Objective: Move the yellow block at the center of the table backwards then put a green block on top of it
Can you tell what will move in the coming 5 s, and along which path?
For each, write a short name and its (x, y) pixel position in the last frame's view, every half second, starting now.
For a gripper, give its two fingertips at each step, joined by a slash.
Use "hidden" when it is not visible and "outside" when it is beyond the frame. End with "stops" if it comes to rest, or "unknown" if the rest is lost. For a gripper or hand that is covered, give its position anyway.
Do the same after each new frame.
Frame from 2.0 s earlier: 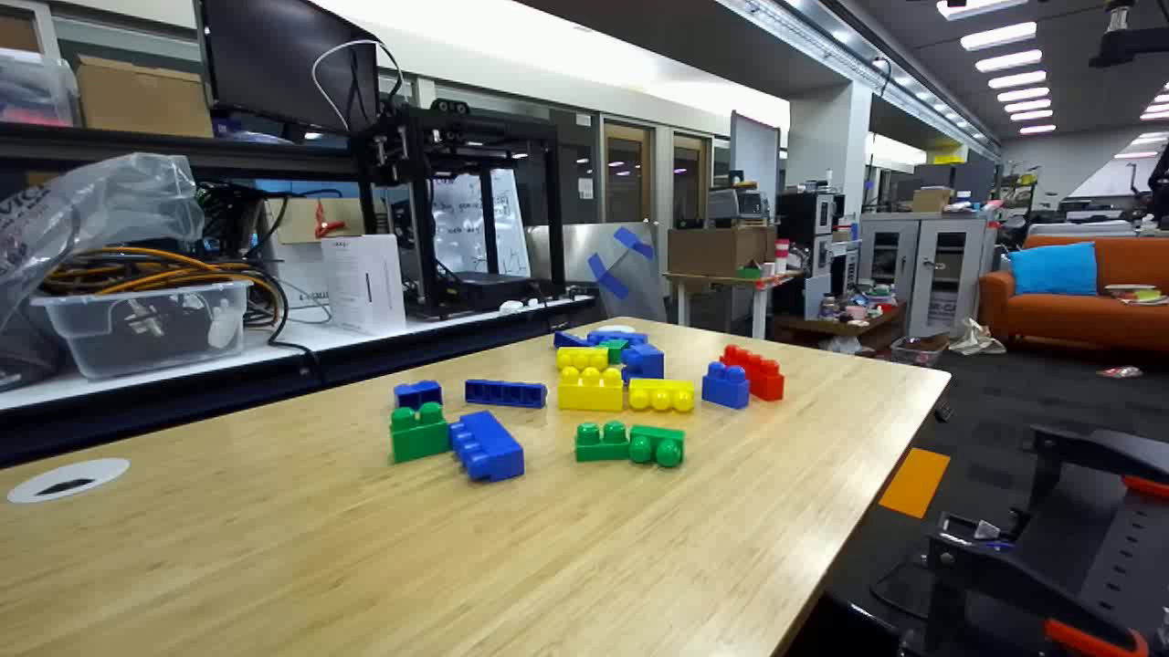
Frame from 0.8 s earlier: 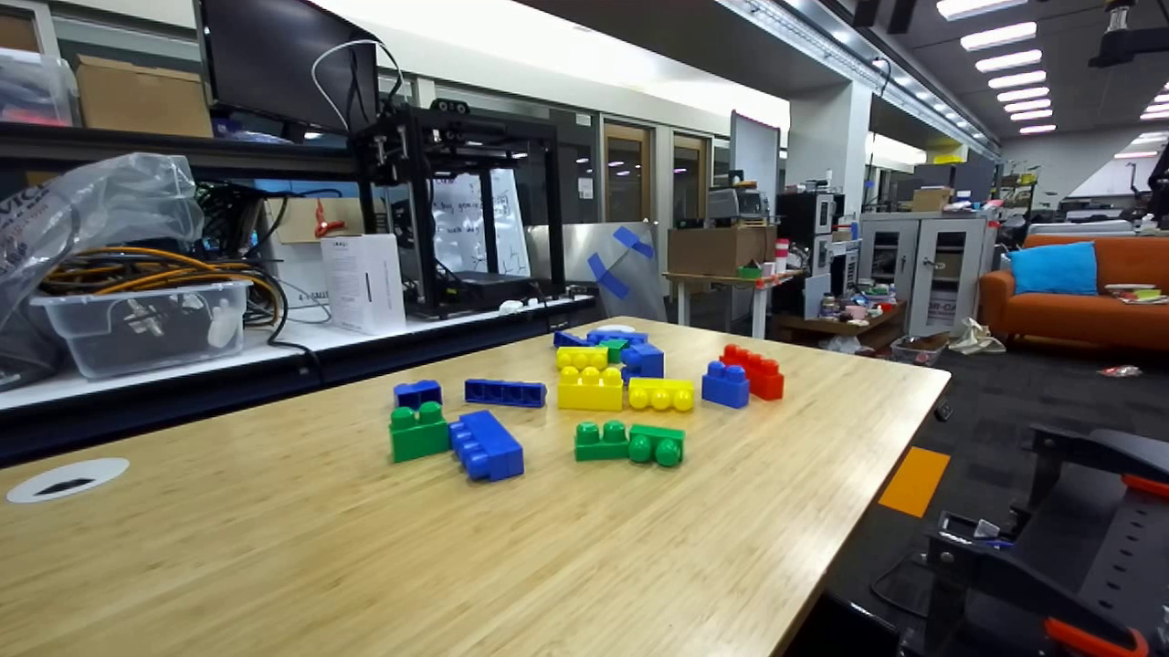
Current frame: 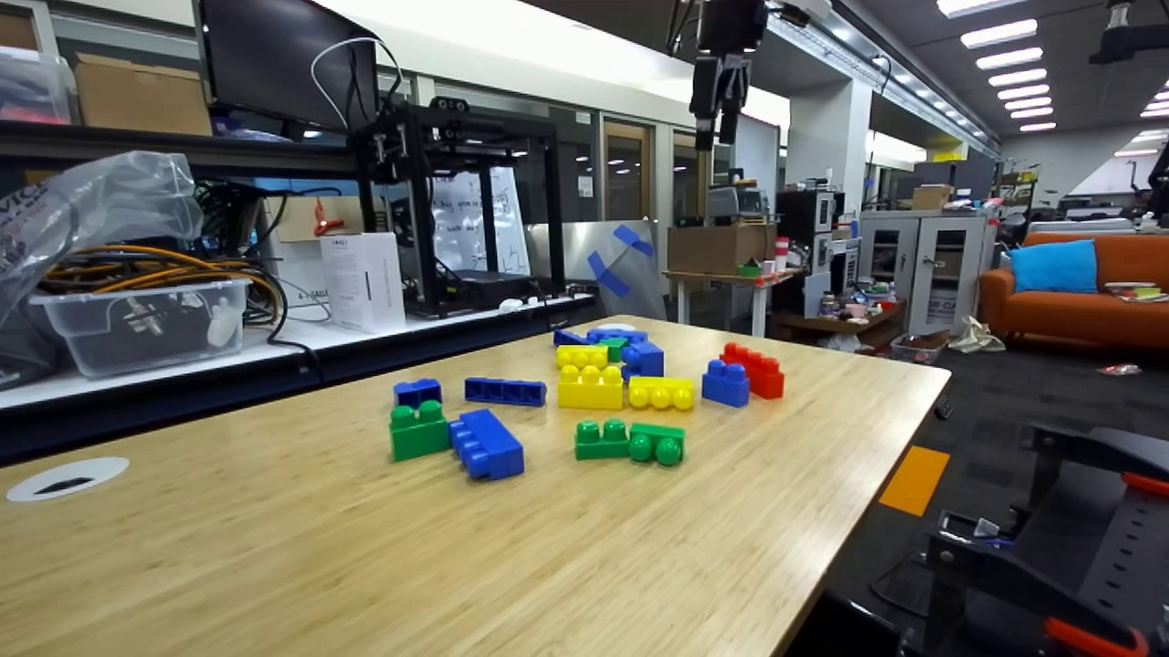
yellow three-stud block: (590, 389) (590, 389) (590, 389) (590, 389) (590, 389) (590, 389) (590, 389) (591, 387) (571, 332) (544, 258) (560, 299)
gripper: (725, 143)/(706, 151) (720, 144)/(700, 152) (683, 173)/(668, 180) (637, 251)/(627, 262) (599, 316)/(590, 328) (595, 344)/(586, 351) (599, 376)/(591, 384) (592, 380)/(588, 386) (583, 363)/(580, 366) (543, 249)/(536, 251) (563, 244)/(556, 246)

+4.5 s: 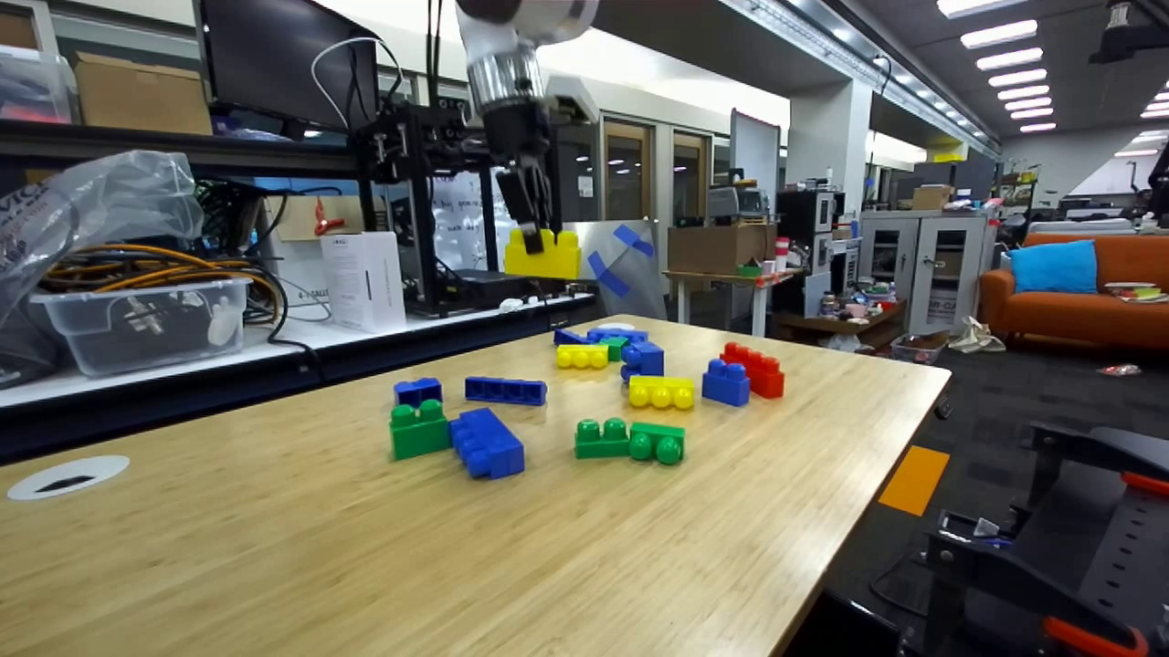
yellow three-stud block: (543, 256) (559, 296) (575, 336) (590, 376) (583, 401) (574, 430) (565, 451) (561, 466) (564, 475) stops
gripper: (544, 254)/(538, 256) (561, 242)/(554, 244) (585, 308)/(577, 313) (587, 368)/(579, 375) (582, 391)/(574, 399) (574, 418)/(567, 428) (562, 439)/(555, 450) (561, 455)/(554, 467) (558, 422)/(548, 449) (539, 259)/(518, 272) (586, 239)/(549, 246)

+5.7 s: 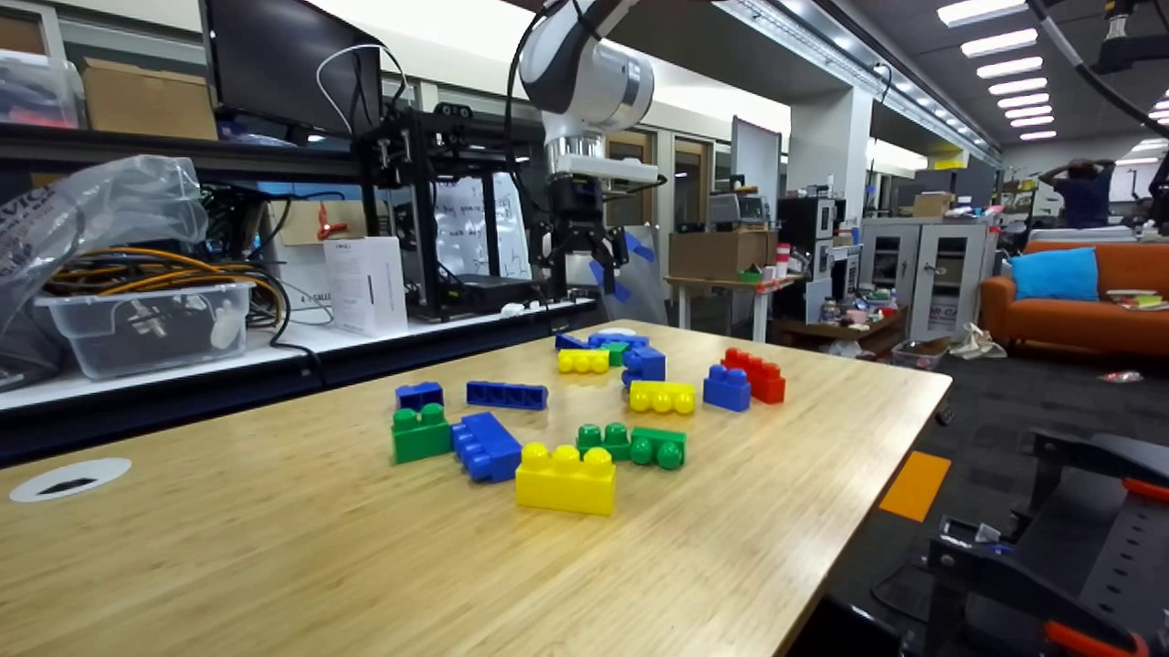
gripper: (606, 291)/(555, 292) (598, 334)/(537, 332) (593, 373)/(530, 371) (593, 383)/(530, 381) (591, 389)/(526, 385) (591, 389)/(526, 385) (588, 387)/(522, 384) (586, 398)/(520, 396) (597, 410)/(530, 411) (614, 406)/(545, 411) (623, 429)/(555, 436)

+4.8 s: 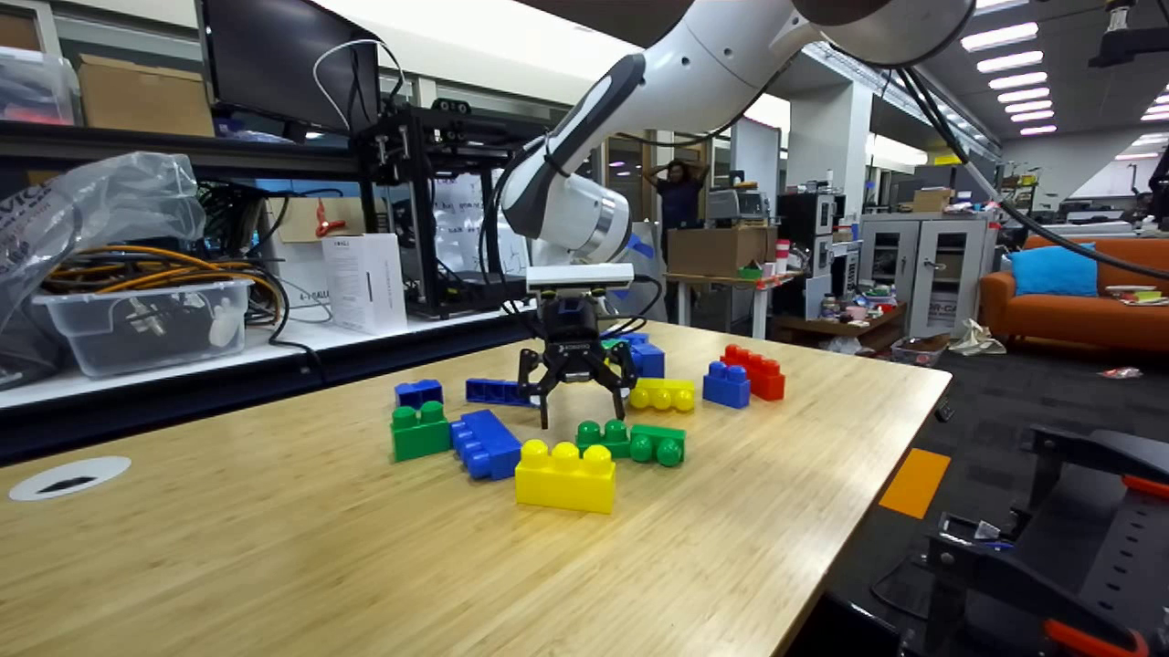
green two-stud block: (601, 442) (601, 442) (601, 442) (602, 442) (597, 443) (574, 425) (537, 385) (517, 370) (513, 393) (523, 412) (544, 420)
gripper: (619, 420)/(550, 426) (627, 432)/(559, 440) (629, 433)/(561, 441) (638, 442)/(569, 452) (629, 448)/(568, 455) (620, 450)/(569, 455) (571, 405)/(519, 402) (548, 375)/(492, 366) (547, 411)/(486, 408) (561, 427)/(498, 428) (581, 430)/(520, 433)

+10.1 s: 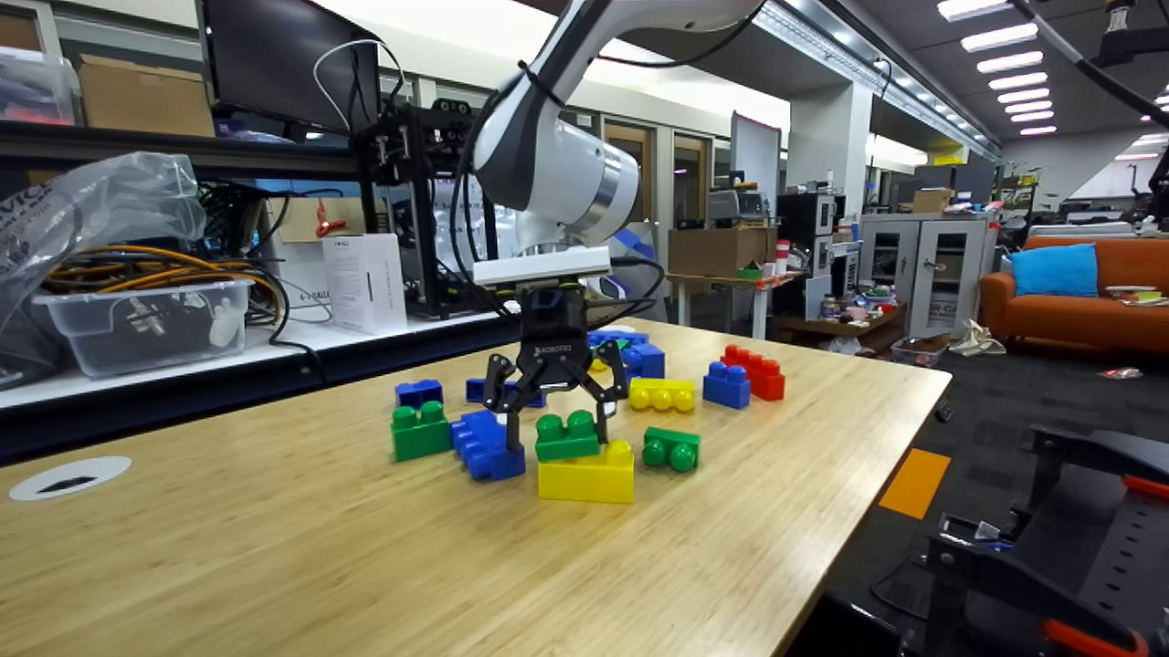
gripper: (601, 443)/(519, 450) (602, 443)/(520, 449) (591, 398)/(510, 402) (592, 381)/(518, 386) (563, 384)/(532, 387) (541, 386)/(541, 386) (562, 406)/(561, 407) (579, 408)/(578, 408) (590, 413)/(589, 413) stops

